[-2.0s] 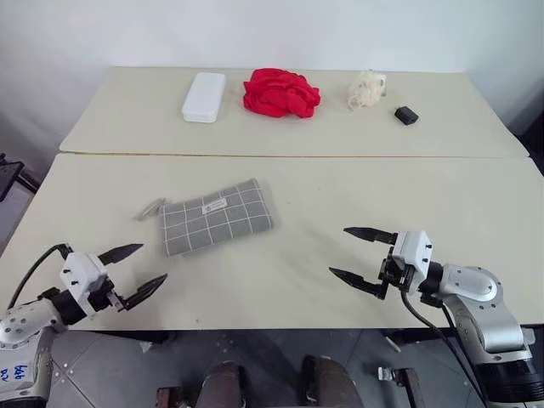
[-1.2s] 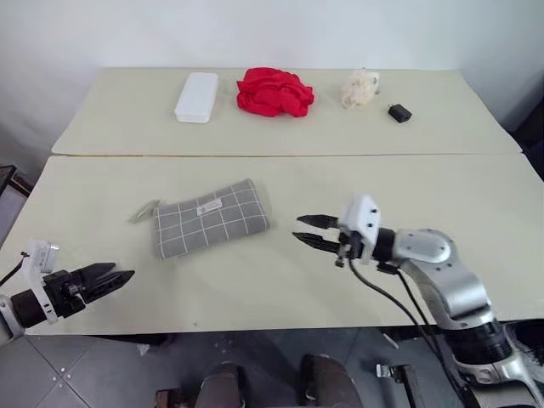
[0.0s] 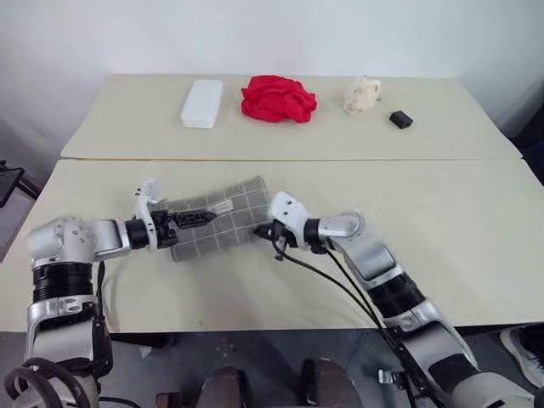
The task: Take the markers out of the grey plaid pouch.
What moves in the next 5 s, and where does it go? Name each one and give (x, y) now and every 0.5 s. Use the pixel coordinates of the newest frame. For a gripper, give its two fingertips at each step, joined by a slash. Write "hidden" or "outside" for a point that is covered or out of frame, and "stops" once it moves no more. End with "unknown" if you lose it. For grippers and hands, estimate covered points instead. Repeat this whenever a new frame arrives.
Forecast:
grey plaid pouch: (219, 219) (255, 221) (254, 225) (248, 229) (253, 249) (258, 258) (264, 263) (270, 263) (271, 266) (267, 237) (274, 204)
left gripper: (212, 218)/(218, 215) (254, 239)/(261, 238) (249, 234)/(256, 231) (239, 228)/(245, 224) (231, 242)/(237, 239) (231, 246)/(238, 242) (237, 240)/(246, 235) (244, 252)/(249, 251) (245, 256)/(250, 255) (241, 237)/(244, 234) (252, 217)/(252, 210)
right gripper: (253, 230)/(255, 232) (286, 248)/(286, 251) (294, 236)/(295, 239) (296, 235)/(297, 238) (327, 239)/(328, 242) (331, 235)/(332, 238) (301, 262)/(302, 264) (312, 255)/(313, 258) (302, 254)/(303, 256) (307, 222)/(300, 239) (309, 188)/(295, 216)

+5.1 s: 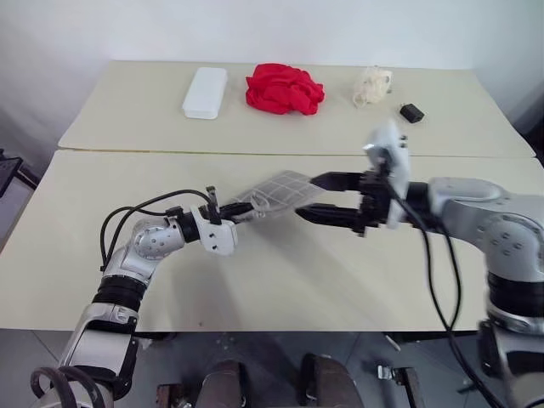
grey plaid pouch: (275, 197) (277, 202) (277, 201) (277, 202) (276, 203) (277, 203) (280, 208) (280, 217) (282, 220) (295, 227) (306, 235)
left gripper: (254, 212)/(254, 205) (259, 215)/(261, 210) (258, 215)/(261, 210) (258, 215)/(260, 210) (258, 216)/(260, 211) (257, 217)/(260, 212) (255, 222)/(259, 218) (253, 230)/(257, 229) (252, 232)/(256, 231) (262, 239)/(266, 237) (272, 247)/(276, 245)
right gripper: (309, 181)/(294, 211) (277, 196)/(261, 212) (263, 209)/(258, 208) (261, 212)/(257, 210) (258, 216)/(255, 215) (265, 213)/(262, 213) (319, 182)/(316, 180) (362, 175)/(359, 174) (402, 178)/(396, 185) (416, 184)/(407, 197) (355, 194)/(353, 199)

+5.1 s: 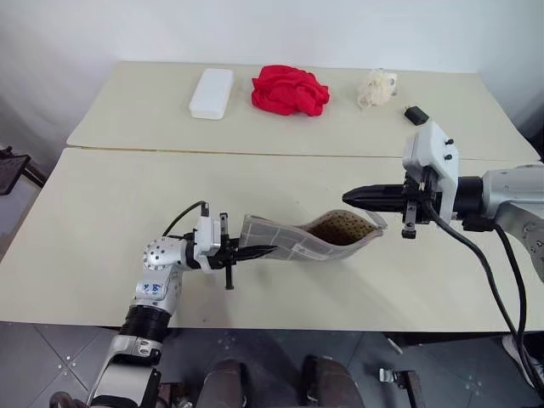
grey plaid pouch: (309, 237) (308, 241) (307, 245) (306, 245) (303, 242) (306, 243) (308, 243) (310, 245) stops
left gripper: (274, 248)/(278, 247) (277, 250)/(281, 249) (281, 253)/(285, 251) (281, 253)/(285, 251) (278, 256)/(282, 252) (277, 259)/(280, 254) (277, 260)/(280, 254) (277, 262)/(278, 255) (274, 268)/(275, 256) (273, 270)/(272, 254) (279, 260)/(280, 250)
right gripper: (343, 196)/(342, 200) (318, 220)/(318, 223) (297, 241)/(297, 245) (292, 242)/(293, 251) (286, 241)/(289, 254) (285, 242)/(288, 256) (288, 243)/(291, 256) (291, 246)/(293, 258) (291, 251)/(293, 263) (291, 252)/(294, 264) (296, 245)/(299, 254)

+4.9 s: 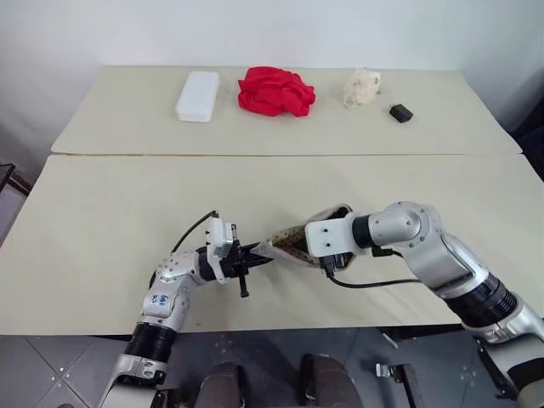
grey plaid pouch: (309, 241) (306, 255) (299, 251) (299, 253) (298, 254) (297, 253) (296, 244) (296, 245) (294, 250) (300, 243) (308, 247)
green highlighter: hidden hidden hidden hidden hidden hidden (296, 250) (313, 249) (358, 247) (440, 233) (448, 247)
left gripper: (275, 258)/(273, 244) (282, 262)/(285, 259) (270, 264)/(270, 254) (267, 270)/(265, 256) (269, 269)/(267, 258) (267, 268)/(266, 259) (269, 268)/(267, 260) (268, 270)/(266, 262) (265, 269)/(265, 265) (263, 265)/(268, 262) (274, 262)/(278, 259)
right gripper: (292, 242)/(296, 252) (295, 250)/(297, 256) (281, 250)/(283, 257) (280, 255)/(282, 260) (283, 255)/(284, 259) (285, 252)/(285, 257) (287, 246)/(284, 259) (307, 240)/(301, 257) (350, 236)/(345, 246) (430, 221)/(423, 227) (434, 213)/(415, 230)

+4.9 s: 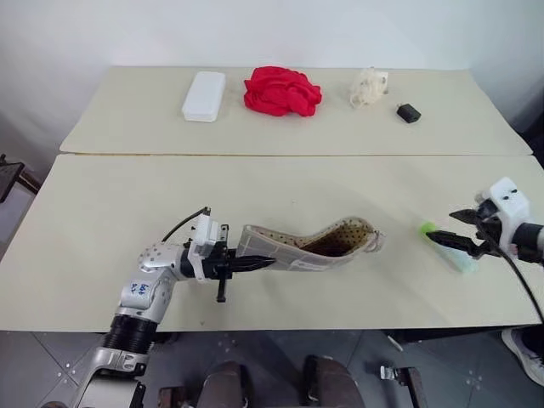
grey plaid pouch: (308, 247) (309, 249) (307, 246) (304, 244) (302, 248) (299, 237) (298, 248) (304, 258) (301, 250) (293, 240) (292, 242)
green highlighter: (448, 247) (448, 247) (446, 247) (445, 247) hidden hidden hidden hidden hidden hidden (434, 241)
left gripper: (273, 262)/(277, 259) (276, 262)/(280, 260) (278, 260)/(282, 258) (280, 258)/(284, 256) (276, 260)/(277, 254) (269, 258)/(268, 245) (279, 269)/(282, 265) (283, 275)/(288, 275) (281, 265)/(284, 262) (271, 258)/(272, 252) (268, 261)/(267, 254)
right gripper: (449, 214)/(425, 234) (373, 206)/(373, 214) (334, 226)/(335, 232) (296, 246)/(297, 251) (285, 247)/(286, 256) (279, 237)/(282, 254) (289, 239)/(291, 255) (298, 251)/(301, 263) (291, 247)/(293, 260) (276, 241)/(279, 255) (274, 243)/(275, 253)

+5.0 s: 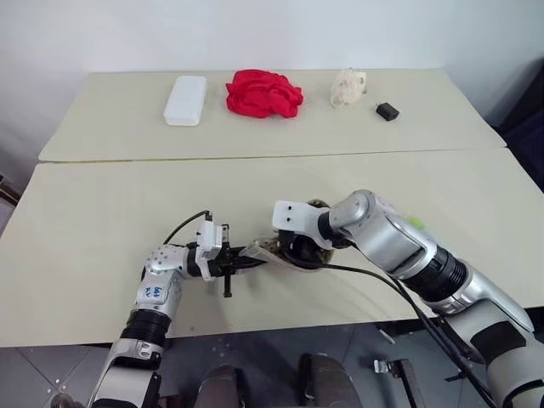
grey plaid pouch: (292, 242) (290, 244) (292, 243) (299, 247) (300, 262) (297, 243) (293, 237) (288, 230) (288, 240) (290, 257) (293, 262)
red-capped marker: hidden hidden hidden hidden hidden hidden hidden hidden hidden (304, 223) (309, 207)
left gripper: (268, 261)/(267, 254) (266, 252)/(270, 250) (261, 258)/(263, 252) (265, 269)/(265, 261) (275, 270)/(280, 268) (269, 256)/(274, 254) (269, 246)/(274, 243) (268, 236)/(273, 233) (266, 246)/(271, 244) (263, 268)/(268, 267) (263, 277)/(268, 275)
right gripper: (274, 243)/(275, 253) (277, 245)/(278, 249) (280, 245)/(282, 250) (290, 250)/(292, 257) (295, 255)/(296, 263) (288, 242)/(291, 251) (284, 238)/(287, 246) (281, 234)/(282, 240) (286, 232)/(287, 239) (299, 218)/(299, 228) (304, 201)/(303, 211)

